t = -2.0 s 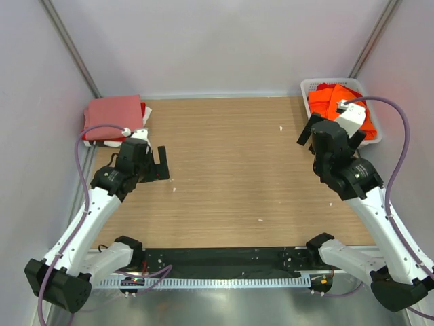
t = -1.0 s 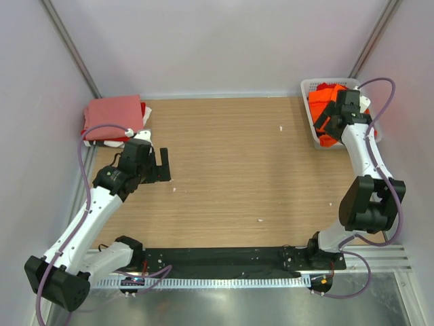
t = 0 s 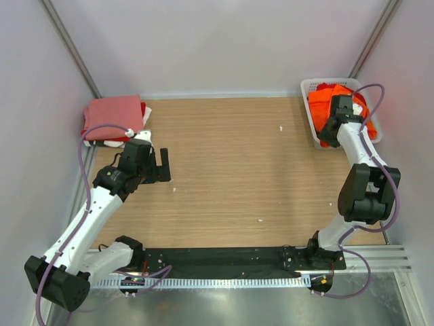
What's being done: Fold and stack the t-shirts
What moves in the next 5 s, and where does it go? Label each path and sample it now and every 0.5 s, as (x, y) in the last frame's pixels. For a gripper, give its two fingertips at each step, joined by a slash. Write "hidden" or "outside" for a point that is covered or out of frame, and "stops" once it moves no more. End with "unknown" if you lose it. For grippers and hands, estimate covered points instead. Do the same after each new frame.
orange t-shirt: (341, 115) (341, 113) (279, 112) (245, 162) (244, 163) (244, 163) (244, 163) (243, 164) (242, 164) (238, 166) (238, 166)
robot's left gripper: (143, 175)/(169, 173) (143, 175)/(168, 172) (141, 174)/(167, 172) (141, 175)/(166, 172) (163, 183)/(187, 182) (189, 189)/(207, 187) (200, 190)/(207, 189) (198, 194)/(198, 194) (194, 176)/(194, 176) (190, 182)/(190, 182) (189, 182)/(189, 182)
robot's right gripper: (323, 141)/(330, 144) (315, 132)/(315, 132) (267, 76)/(268, 76) (290, 162)/(313, 173) (267, 172)/(289, 180) (268, 174)/(290, 182) (267, 181)/(290, 187) (264, 184)/(287, 190) (251, 193)/(269, 195) (235, 185)/(251, 185) (240, 185)/(248, 185)

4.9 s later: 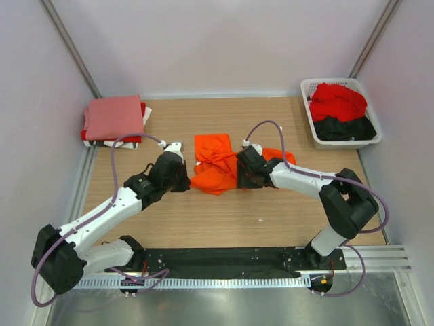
orange t-shirt: (238, 166) (238, 166) (223, 171) (236, 178) (235, 206) (213, 155) (222, 159) (211, 158) (181, 169) (177, 164) (171, 155)
robot's left gripper: (189, 182)/(189, 182) (189, 181)/(189, 181) (176, 159)/(176, 159) (118, 143)/(119, 143) (110, 161)/(110, 161) (133, 153)/(134, 153) (155, 163)/(155, 163) (136, 149)/(136, 149) (132, 130)/(132, 130) (132, 113)/(132, 113) (122, 93)/(123, 93)
robot's right gripper: (239, 185)/(249, 185) (246, 187)/(246, 187) (261, 154)/(261, 154) (333, 136)/(334, 136) (321, 130)/(322, 130) (298, 117)/(320, 124) (239, 166)/(262, 165) (230, 178)/(252, 175) (223, 173)/(244, 171) (224, 145)/(246, 144) (203, 202)/(221, 195)

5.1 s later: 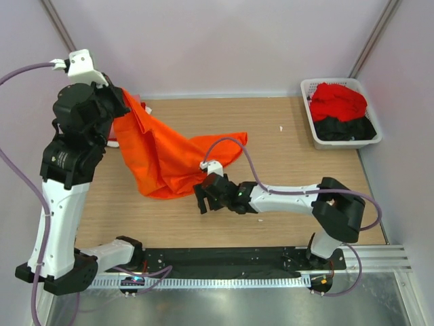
orange t-shirt: (170, 153) (173, 153) (172, 153) (173, 153) (173, 154) (190, 162) (245, 182) (209, 209) (245, 179) (260, 174) (261, 174)
robot's left gripper: (121, 89)/(121, 89) (131, 90)/(132, 90) (129, 87)/(129, 87) (129, 88)/(130, 88) (130, 91)/(130, 90) (126, 105)/(126, 105) (86, 148)/(87, 148) (109, 122)/(109, 122) (169, 92)/(189, 91) (172, 130)/(195, 126) (206, 173)/(225, 170)
robot's right gripper: (199, 204)/(218, 197) (175, 196)/(192, 186) (168, 191)/(185, 180) (180, 186)/(186, 183) (197, 179)/(198, 179) (257, 144)/(258, 144) (353, 145)/(354, 144) (315, 143)/(316, 143) (284, 108)/(307, 111) (277, 130)/(300, 135) (254, 148)/(275, 152)

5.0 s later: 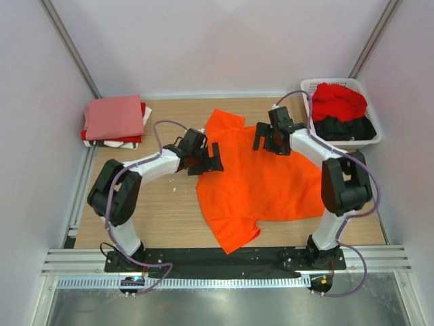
orange t-shirt: (261, 174) (259, 174) (220, 178) (218, 178) (217, 177) (224, 173) (229, 165) (230, 165) (233, 165) (235, 165) (231, 166)
robot's left gripper: (204, 173)/(223, 169) (207, 174)/(225, 170) (163, 183)/(182, 175) (169, 181)/(191, 176) (184, 206)/(206, 205) (182, 219)/(203, 218) (183, 230)/(204, 229) (188, 244)/(206, 243) (203, 241)/(211, 240) (209, 240)/(209, 240) (185, 235)/(186, 235)
robot's right gripper: (256, 149)/(277, 153) (235, 152)/(256, 154) (203, 155)/(223, 155) (214, 140)/(235, 141) (216, 132)/(235, 133) (235, 122)/(254, 125) (238, 116)/(256, 121) (242, 125)/(262, 129) (273, 146)/(293, 155) (296, 164)/(314, 179) (304, 183)/(316, 202)

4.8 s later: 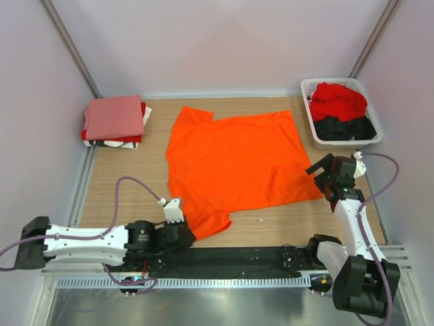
orange t-shirt: (234, 164) (227, 168) (226, 169) (226, 169) (226, 169) (225, 166) (225, 161) (226, 161) stops
robot's left gripper: (195, 237)/(195, 237) (173, 233)/(173, 233) (171, 233)/(171, 233) (172, 232)/(172, 232) (172, 230)/(172, 229) (172, 217)/(172, 217) (166, 184)/(166, 184) (170, 170)/(170, 170) (170, 158)/(171, 158) (176, 152)/(176, 152) (169, 137)/(182, 137)
robot's right gripper: (308, 170)/(323, 188) (302, 187)/(312, 205) (296, 199)/(304, 214) (295, 200)/(301, 211) (296, 208)/(297, 208) (300, 195)/(300, 196) (300, 180)/(300, 180) (297, 173)/(297, 173) (293, 168)/(293, 169) (292, 166)/(292, 166) (289, 146)/(300, 162)

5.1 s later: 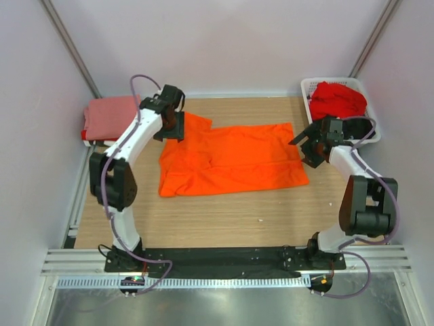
orange t-shirt: (228, 158) (228, 158) (228, 158) (230, 162) (232, 164) (233, 164) (231, 171) stops
robot's left gripper: (164, 141)/(179, 141) (163, 188)/(176, 184) (166, 191)/(177, 188) (163, 194)/(174, 192) (169, 170)/(184, 167) (183, 180)/(195, 178) (180, 190)/(192, 189) (171, 148)/(190, 145) (177, 123)/(190, 121) (187, 121)/(199, 120) (191, 123)/(195, 123)
robot's right gripper: (290, 143)/(302, 159) (279, 156)/(288, 164) (278, 172)/(287, 179) (278, 173)/(292, 185) (282, 156)/(299, 168) (282, 169)/(300, 181) (281, 177)/(298, 189) (285, 159)/(304, 172) (285, 157)/(304, 170) (285, 162)/(304, 174) (284, 166)/(304, 178)

